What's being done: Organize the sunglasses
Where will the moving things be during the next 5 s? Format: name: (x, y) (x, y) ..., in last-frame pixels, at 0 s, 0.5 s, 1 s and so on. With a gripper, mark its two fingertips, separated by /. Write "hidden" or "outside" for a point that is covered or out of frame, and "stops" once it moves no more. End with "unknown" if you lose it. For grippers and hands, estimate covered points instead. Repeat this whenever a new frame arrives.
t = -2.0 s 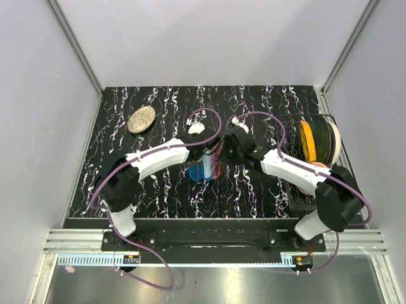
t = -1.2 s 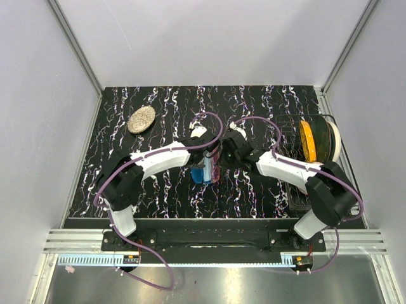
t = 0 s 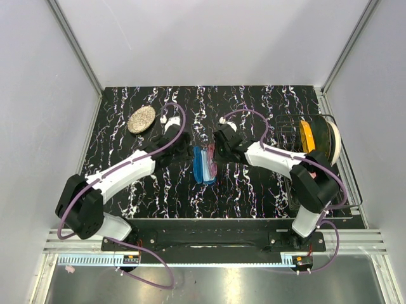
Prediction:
blue glasses case: (204, 165) (206, 163) (209, 161) (211, 160) stops
light blue cleaning cloth: (206, 165) (209, 163) (212, 162) (212, 160) (213, 161) (214, 161) (214, 161) (214, 161) stops
left gripper: (190, 159)/(192, 150) (183, 162)/(185, 154) (193, 170)/(194, 163) (199, 170)/(199, 162) (202, 169)/(201, 161) (203, 169)/(201, 160) stops
right gripper: (213, 160)/(214, 154) (216, 161)/(215, 154) (216, 159)/(214, 153) (215, 160)/(213, 153) (215, 159)/(213, 152) (215, 158)/(213, 151) (216, 159)/(215, 152) (221, 153)/(219, 147) (220, 156)/(217, 150) stops

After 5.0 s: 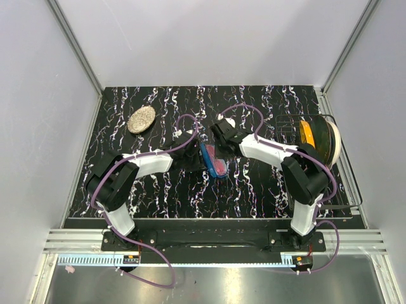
left gripper: (206, 168)/(203, 160) (206, 168)/(203, 160) (206, 168)/(203, 160) (206, 168)/(203, 160) (205, 168)/(203, 159) (204, 166)/(203, 158) (202, 162)/(202, 153) (202, 158)/(202, 150) (205, 156)/(205, 149) (204, 155)/(205, 147) (199, 152)/(200, 145)
right gripper: (218, 158)/(215, 152) (217, 158)/(214, 151) (215, 160)/(213, 154) (216, 159)/(213, 153) (219, 152)/(216, 148) (239, 154)/(234, 151) (238, 159)/(232, 156) (236, 162)/(230, 158) (234, 163)/(228, 160) stops

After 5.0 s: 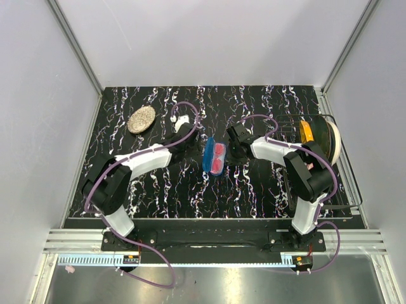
blue glasses case: (214, 156) (214, 156) (214, 156) (213, 156) (213, 156) (213, 155) (214, 155) (216, 156) (218, 155) (220, 154) (221, 153)
left gripper: (199, 152)/(200, 144) (197, 153)/(201, 147) (205, 154)/(211, 149) (202, 152)/(208, 147) (201, 155)/(206, 150) (202, 155)/(207, 150) (207, 158)/(212, 153) (215, 163)/(220, 156) (216, 162)/(222, 156) (215, 160)/(221, 154) (214, 158)/(219, 152)
right gripper: (232, 165)/(226, 161) (232, 165)/(226, 161) (232, 164)/(226, 161) (231, 163)/(225, 159) (231, 163)/(225, 159) (230, 163)/(225, 159) (230, 163)/(225, 159) (230, 163)/(225, 159) (233, 165)/(227, 161) (237, 168)/(230, 164) (240, 169)/(233, 165)

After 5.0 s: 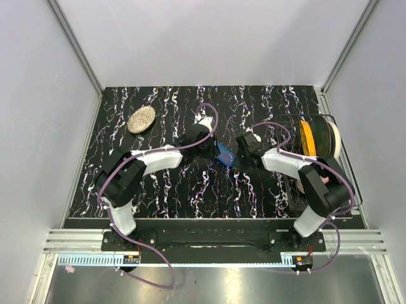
left gripper: (214, 158)/(219, 153) (213, 157)/(218, 151) (214, 156)/(219, 150) (215, 154)/(220, 149) (215, 153)/(220, 148) (217, 154)/(221, 148) (218, 154)/(223, 149) (219, 154)/(224, 148) (220, 153)/(224, 147) (217, 150)/(219, 142) (210, 146)/(209, 131)
right gripper: (240, 171)/(233, 167) (240, 150)/(234, 146) (239, 146)/(233, 143) (234, 154)/(229, 150) (232, 159)/(226, 155) (232, 159)/(227, 155) (233, 158)/(228, 154) (234, 155)/(230, 151) (235, 152)/(231, 148) (237, 148)/(232, 145) (240, 145)/(234, 142)

